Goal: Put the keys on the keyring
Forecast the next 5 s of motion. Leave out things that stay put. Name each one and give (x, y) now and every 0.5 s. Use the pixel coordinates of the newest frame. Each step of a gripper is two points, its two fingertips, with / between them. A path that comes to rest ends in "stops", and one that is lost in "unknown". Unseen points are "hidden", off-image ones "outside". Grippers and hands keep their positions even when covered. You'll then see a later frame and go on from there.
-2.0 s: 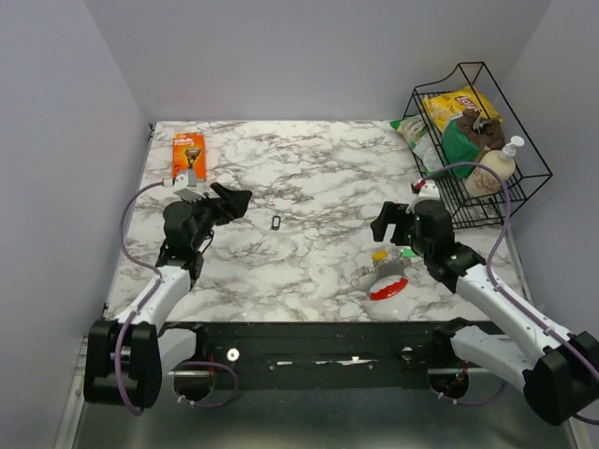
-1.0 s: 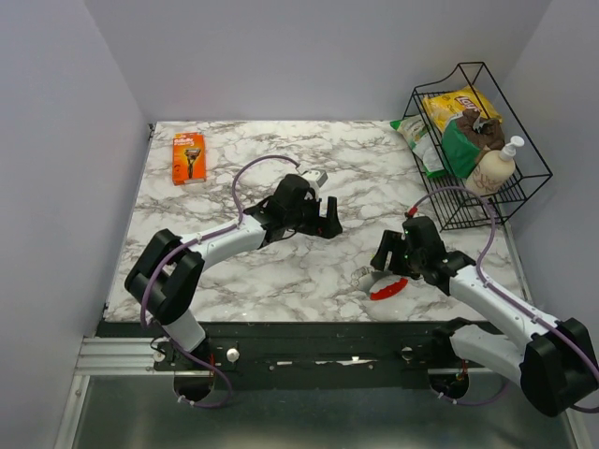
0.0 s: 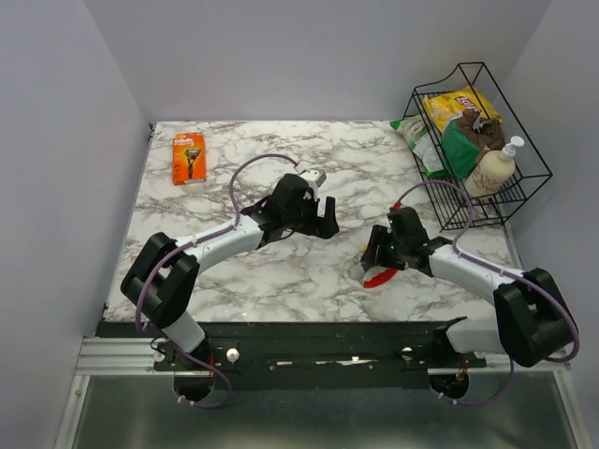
metal keyring holder with red handle: (373, 268) (361, 256) (357, 252) (357, 252) (357, 252) (357, 252) (357, 252) (357, 252) (356, 251) (352, 251) (336, 255)
key with yellow tag: (367, 248) (353, 235) (348, 229) (348, 228) (348, 228) (348, 229) (348, 229) (348, 229) (348, 229) (347, 227) hidden
robot's left gripper: (313, 222)/(338, 229) (305, 216)/(330, 223) (300, 223)/(325, 229) (308, 239)/(328, 243) (309, 239)/(330, 243) (307, 241)/(328, 245) (305, 240)/(327, 245) (305, 240)/(327, 244) (304, 240)/(326, 244) (301, 236)/(323, 242) (294, 221)/(318, 230)
robot's right gripper: (363, 258)/(381, 262) (344, 244)/(361, 245) (343, 229)/(362, 229) (346, 230)/(364, 231) (349, 229)/(363, 229) (348, 228)/(357, 228) (346, 228)/(352, 228) (346, 235)/(351, 235) (348, 238)/(350, 238) (352, 231)/(352, 231) (343, 226)/(343, 226)

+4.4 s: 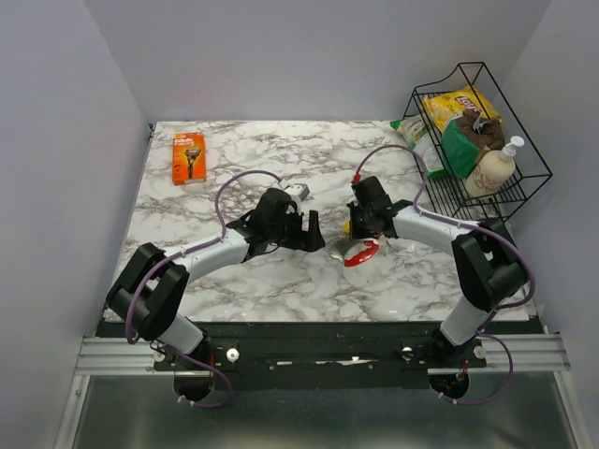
metal keyring holder with red handle: (355, 250) (339, 254) (324, 259) (319, 264) (321, 268) (323, 272) (325, 274) (327, 274) (328, 267) (323, 264) (315, 266)
key with yellow tag: (347, 227) hidden hidden hidden hidden (320, 258) (321, 258) (321, 258) (323, 255) (316, 253) hidden
robot's left gripper: (302, 238)/(324, 243) (295, 224)/(318, 232) (301, 213)/(319, 228) (317, 225)/(323, 241) (324, 243)/(325, 251) (326, 242)/(326, 248) (326, 246)/(326, 248) (327, 248)/(327, 248) (328, 245)/(328, 245) (320, 243)/(320, 243) (314, 246)/(314, 246)
robot's right gripper: (352, 234)/(352, 234) (346, 224)/(346, 224) (332, 236)/(332, 236) (326, 251)/(326, 251) (327, 251)/(327, 251) (327, 252)/(327, 252) (328, 252)/(328, 252) (328, 252)/(328, 252) (335, 238)/(345, 214) (341, 234)/(359, 208) (342, 231)/(359, 204)

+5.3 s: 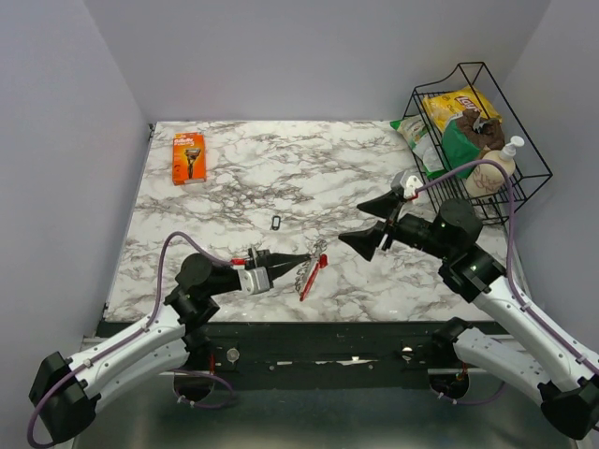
metal keyring holder with red handle: (311, 272) (312, 271) (314, 270) (316, 269) (316, 269) (323, 265) (327, 264) (321, 272) stops
robot's left gripper: (311, 256)/(311, 256) (310, 256)/(310, 256) (317, 252)/(317, 252) (317, 247)/(317, 247) (318, 246)/(318, 246) (312, 232)/(318, 251) (313, 217)/(318, 236) (326, 238)/(325, 249) (326, 245)/(326, 254) (329, 245)/(328, 250) (326, 235)/(326, 248)
robot's right gripper: (340, 234)/(356, 207) (334, 248)/(344, 218) (332, 252)/(335, 221) (326, 253)/(325, 233) (321, 246)/(321, 245) (322, 245)/(322, 245) (325, 245)/(325, 245) (328, 248)/(328, 248) stops

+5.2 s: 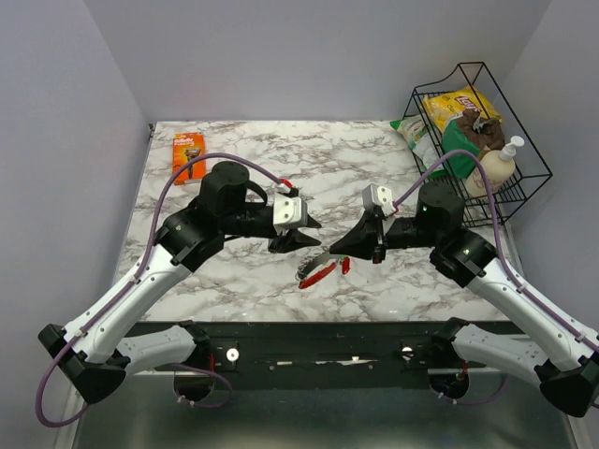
metal keyring holder with red handle: (318, 269) (331, 268) (328, 269) (322, 271) (325, 271) (328, 271) (328, 271) (328, 269) (328, 267) (327, 260) (309, 268)
key with yellow tag: hidden (322, 259) (322, 257) (323, 255) (323, 256) (324, 257) (322, 257) (323, 256) (321, 254) (311, 253) (291, 266)
robot's left gripper: (322, 228)/(322, 243) (325, 232)/(324, 244) (325, 236)/(324, 245) (326, 237)/(325, 246) (328, 241)/(327, 247) (328, 243)/(327, 248) (330, 245)/(329, 249) (330, 248)/(330, 248) (327, 246)/(327, 246) (319, 246)/(319, 246) (293, 256)/(293, 256)
robot's right gripper: (330, 249)/(330, 249) (330, 249)/(330, 249) (330, 249)/(330, 249) (330, 249)/(330, 249) (330, 249)/(330, 249) (330, 249)/(330, 249) (330, 249)/(330, 249) (331, 247)/(331, 247) (338, 249)/(347, 212) (332, 229)/(349, 198) (316, 221)/(334, 196)

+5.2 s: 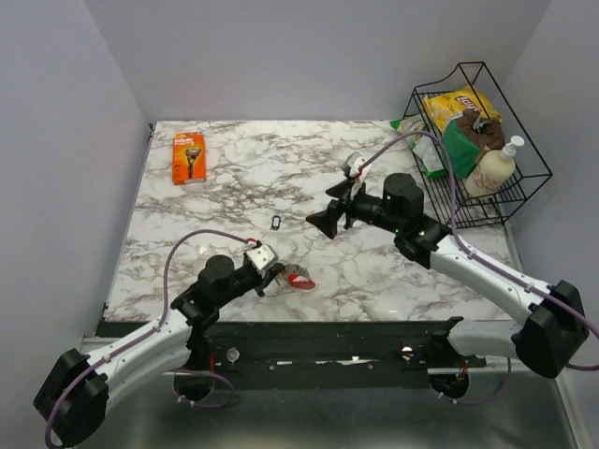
metal keyring holder with red handle: (298, 276) (292, 275) (262, 228) (262, 219) (262, 219) (261, 222) stops
key with yellow tag: (283, 274) (280, 273) (244, 230) stops
robot's left gripper: (285, 266)/(285, 266) (280, 261)/(280, 261) (244, 216)/(244, 216) (241, 204)/(241, 204) (243, 206)/(243, 206) stops
robot's right gripper: (307, 217)/(325, 193) (286, 199)/(300, 182) (278, 185)/(288, 175) (279, 197)/(288, 196) (280, 207)/(290, 208) (277, 212)/(285, 213) (276, 214)/(283, 215) stops

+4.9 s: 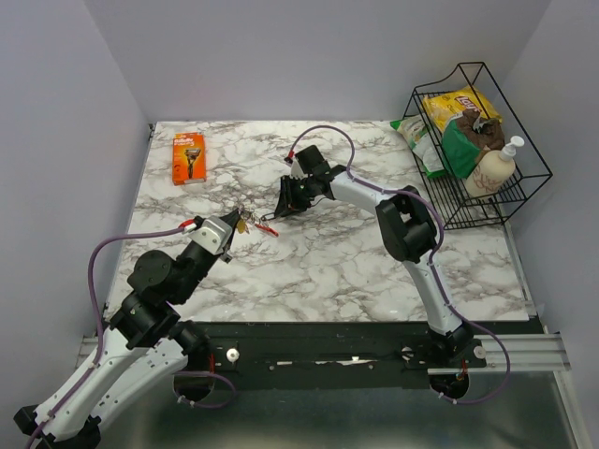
metal keyring holder with red handle: (260, 224) (260, 224) (260, 224) (259, 226) (268, 231) (292, 241) (314, 264) (313, 278) (322, 282) stops
key with black tag: (268, 217) (268, 217) (268, 217) (268, 217) (284, 219) (317, 229) (351, 245) (345, 256) (342, 265) stops
robot's left gripper: (243, 210)/(243, 210) (243, 210)/(243, 210) (243, 210)/(243, 210) (242, 212)/(242, 212) (250, 216)/(250, 216) (278, 227)/(278, 227) (302, 253)/(302, 253) (317, 268)/(317, 268) (325, 274)/(325, 274) (325, 267)/(325, 267) (328, 279)/(328, 279)
robot's right gripper: (275, 217)/(280, 217) (274, 215)/(277, 216) (275, 218)/(278, 218) (275, 219)/(275, 219) (281, 209)/(281, 209) (325, 224)/(325, 224) (353, 238)/(353, 238) (350, 250)/(350, 250) (346, 258)/(346, 258) stops

